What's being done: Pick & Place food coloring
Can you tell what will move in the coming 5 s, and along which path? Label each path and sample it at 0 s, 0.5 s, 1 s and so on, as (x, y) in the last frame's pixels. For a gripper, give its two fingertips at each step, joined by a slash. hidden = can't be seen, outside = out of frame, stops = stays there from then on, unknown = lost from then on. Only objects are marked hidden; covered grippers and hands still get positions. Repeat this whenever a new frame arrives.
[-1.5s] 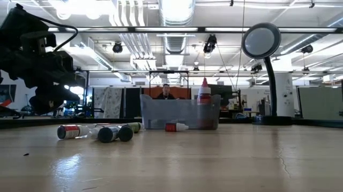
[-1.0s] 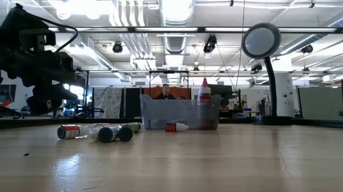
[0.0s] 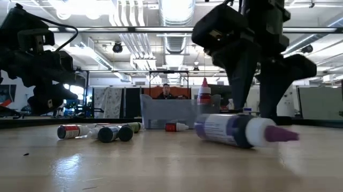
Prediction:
large purple food coloring bottle: (241, 130) (241, 130) (240, 129) (235, 129) (226, 129) (226, 129) (226, 129) (226, 129) (247, 122) (283, 111) hidden
robot's left gripper: (77, 94)/(76, 83) (76, 94)/(76, 83) (75, 93)/(75, 82) (73, 91)/(72, 79) stops
robot's right gripper: (240, 108)/(265, 117) (247, 96)/(262, 109) (245, 149)/(277, 151) (252, 146)/(275, 142) (271, 137)/(275, 134) (258, 121)/(259, 122) (257, 117)/(259, 120) (250, 136)/(253, 134) (247, 141)/(249, 140) (330, 97)/(334, 108) outside

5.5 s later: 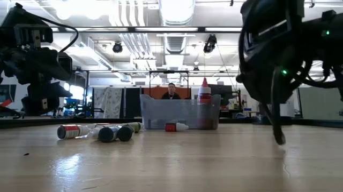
robot's right gripper: outside outside outside outside outside outside outside outside outside outside (295, 40)/(305, 46)

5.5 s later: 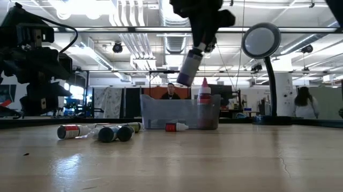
large purple food coloring bottle: (192, 63) (187, 94) (186, 105) (185, 106) (185, 106) hidden hidden hidden hidden (184, 106) (184, 106)
robot's right gripper: (199, 47)/(204, 49) (191, 81)/(196, 82) (187, 83)/(197, 85) (186, 60)/(192, 65) (184, 112)/(188, 113) (180, 122)/(185, 118) (181, 124)/(185, 117) (175, 128)/(181, 122) (170, 124)/(184, 121) (182, 117)/(205, 117) (178, 115)/(200, 121)

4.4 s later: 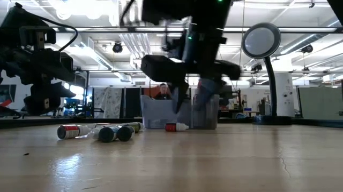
small red-label bottle with white cap: (176, 127) (176, 127) (176, 127) (178, 128) (180, 129) (184, 129) (183, 130) (188, 130) (193, 131) (196, 132) (201, 132)
robot's right gripper: (175, 112)/(195, 109) (178, 115)/(201, 121) (167, 115)/(185, 120) (169, 129)/(189, 133) (166, 128)/(189, 131) (174, 125)/(181, 123) (169, 107)/(189, 111) (170, 133)/(190, 135) (194, 120)/(214, 119) (178, 132)/(203, 135) (190, 136)/(205, 138)

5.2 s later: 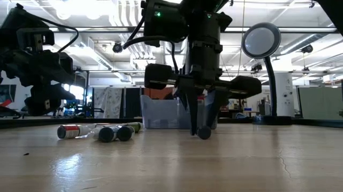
small red-label bottle with white cap: (203, 132) hidden hidden (154, 124) stops
small pink-label bottle: (99, 128) (99, 128) (99, 128) (99, 128) (99, 128) (99, 128) (105, 122) (151, 79) (163, 122) stops
robot's left gripper: (74, 94)/(74, 82) (74, 94)/(74, 82) (73, 94)/(74, 82) (85, 89)/(79, 82) (102, 106)/(96, 102) (108, 123)/(102, 121) (100, 120)/(99, 119) (155, 74)/(155, 73) (142, 80)/(141, 77) (85, 102)/(94, 93) (85, 114)/(96, 105)
robot's right gripper: (194, 137)/(203, 138) (166, 67)/(170, 69) (161, 52)/(176, 59) (207, 71)/(218, 73) (219, 77)/(227, 76) (231, 89)/(237, 85) (232, 81)/(237, 76) (246, 57)/(256, 57) (244, 63)/(252, 62) (247, 78)/(256, 77) (248, 81)/(257, 80)

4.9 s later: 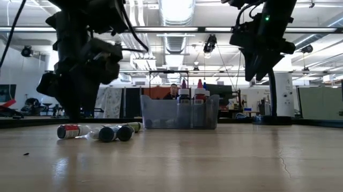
small bottle with red and white label: (73, 131) (73, 131) (63, 131) (110, 96) (130, 104) (151, 113) (163, 118) stops
small green-label bottle: (129, 127) (129, 127) (129, 127) (129, 127) (129, 127) (129, 127) (129, 127) (129, 127) (129, 127) (119, 125) (109, 122)
robot's left gripper: (86, 109)/(97, 99) (87, 124)/(99, 117) (91, 124)/(94, 123) (128, 85)/(129, 84) (171, 75)/(173, 73) (135, 73)/(138, 66) (129, 101)/(131, 94) (129, 107)/(132, 102) (131, 118)/(135, 115) (132, 119)/(133, 118) (114, 93)/(114, 92)
robot's right gripper: (247, 81)/(257, 80) (248, 81)/(257, 80) (249, 83)/(259, 82) (247, 81)/(257, 80) (245, 78)/(255, 77) (244, 79)/(252, 78) (242, 81)/(249, 80) (245, 85)/(252, 83) stops

